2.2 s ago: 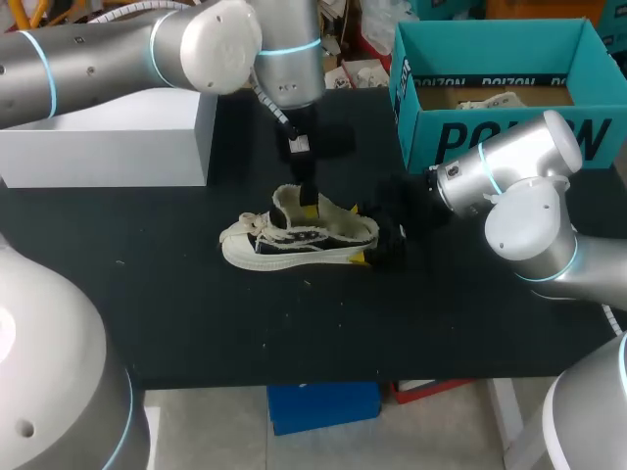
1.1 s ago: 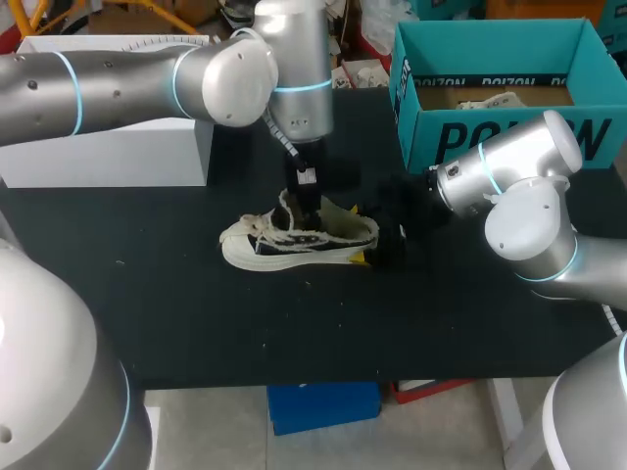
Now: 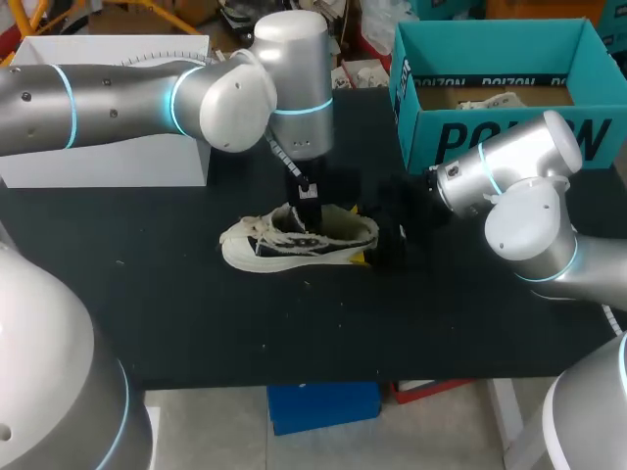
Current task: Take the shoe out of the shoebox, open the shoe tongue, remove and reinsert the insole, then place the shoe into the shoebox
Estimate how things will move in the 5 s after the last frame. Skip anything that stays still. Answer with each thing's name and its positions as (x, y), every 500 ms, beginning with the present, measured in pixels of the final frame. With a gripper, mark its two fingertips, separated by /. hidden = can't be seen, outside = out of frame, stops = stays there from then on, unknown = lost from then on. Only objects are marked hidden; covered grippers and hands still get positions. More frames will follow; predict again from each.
robot's left gripper: (317, 253)/(318, 257) (316, 249)/(316, 259) (310, 249)/(311, 262) (311, 242)/(313, 256) (311, 234)/(313, 246) (313, 240)/(313, 242) (316, 240)/(317, 241) (315, 231)/(315, 232) (314, 232)/(315, 234) (331, 234)/(332, 244) (330, 231)/(333, 252)

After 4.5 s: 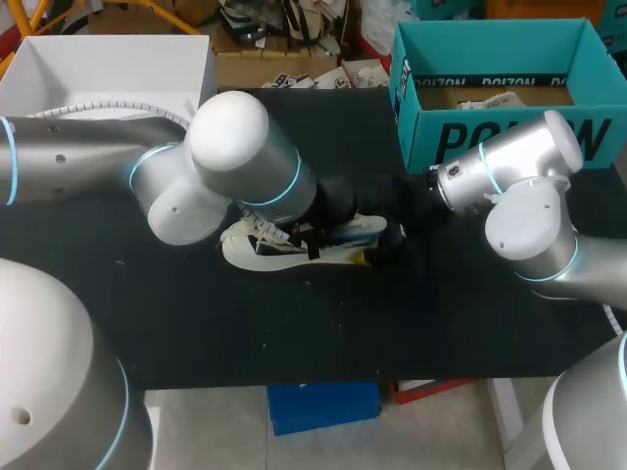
blue and white insole: (315, 233) (316, 234) (317, 234) (318, 233) (323, 222) (332, 205) (335, 191) (335, 179) (337, 161) (338, 138) (332, 118)
robot's left gripper: (331, 234)/(332, 244) (330, 231)/(333, 252) (344, 229)/(347, 248) (350, 235)/(350, 237) (340, 233)/(340, 236) (344, 204)/(344, 206) (345, 161)/(345, 163) (337, 154)/(336, 155) (330, 140)/(329, 141) (329, 103)/(327, 104) (319, 88)/(318, 89)

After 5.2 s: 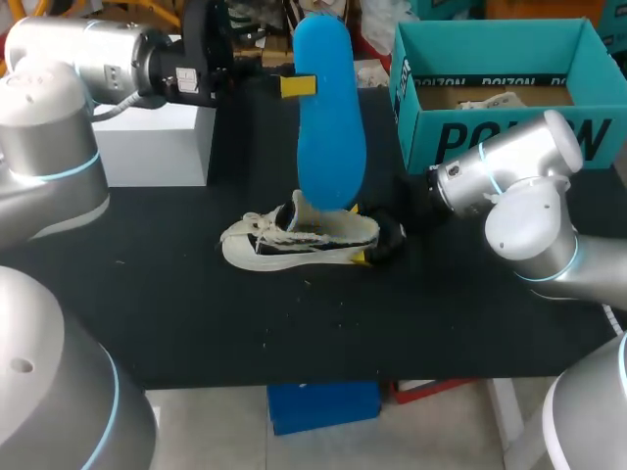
blue and white insole: (330, 114) (331, 102) stops
robot's left gripper: (316, 81)/(315, 82) (316, 67)/(315, 68) stops
robot's right gripper: (349, 259)/(345, 226) (349, 259)/(345, 226) (365, 255)/(357, 217) (371, 246)/(367, 208) (362, 248)/(357, 210) (356, 245)/(350, 208) (350, 243)/(344, 207) (349, 242)/(344, 206) (356, 245)/(353, 205) (358, 248)/(356, 206) (360, 250)/(357, 210)

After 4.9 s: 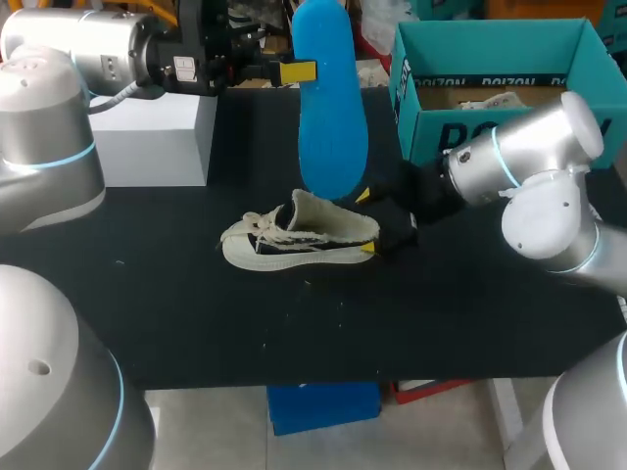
black and white canvas shoe: (300, 235) (300, 235) (300, 235) (300, 235) (300, 235) (300, 235) (300, 235) (300, 235) (301, 229) (310, 208) (329, 195)
robot's right gripper: (359, 249)/(357, 209) (361, 256)/(359, 217) (361, 261)/(360, 223) (366, 244)/(361, 205) (355, 228)/(346, 190) (328, 225)/(320, 194) (317, 225)/(310, 199) (312, 216)/(311, 210) (312, 213)/(311, 212) (312, 196)/(313, 195) (338, 173)/(339, 172)

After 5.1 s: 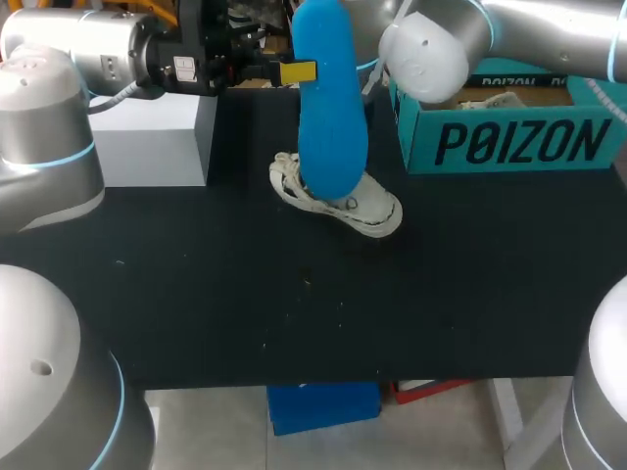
black and white canvas shoe: (334, 193) (330, 195) (325, 197) (332, 216) (337, 220) stops
robot's right gripper: (342, 174)/(343, 173) (338, 181)/(340, 180) (336, 191)/(338, 191) (339, 219)/(340, 219) (347, 221)/(349, 221) (351, 227)/(353, 227) (340, 215)/(365, 217) (346, 193)/(392, 207) (359, 184)/(404, 204) (365, 181)/(405, 208) (381, 162)/(408, 199)

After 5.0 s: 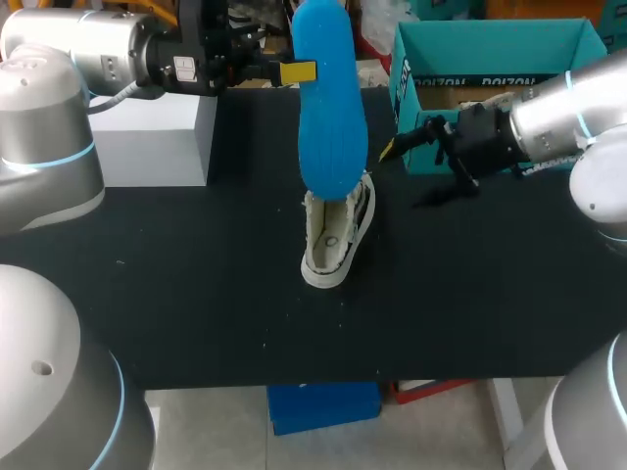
blue and white insole: (331, 100) (331, 100) (331, 100) (333, 103) (341, 118) (349, 134) (351, 160) (325, 232) (320, 256) (328, 239) (339, 215)
robot's left gripper: (316, 68)/(315, 69) (316, 68)/(315, 69) (316, 68)/(315, 69) (317, 69)/(316, 70) (349, 107)/(348, 110) (348, 117)/(347, 120) (341, 168)/(340, 171) (315, 253)/(314, 255) (308, 295)/(308, 296) (323, 260)/(322, 261) (335, 231)/(334, 233)
robot's right gripper: (381, 162)/(408, 199) (393, 153)/(401, 191) (401, 153)/(396, 189) stops

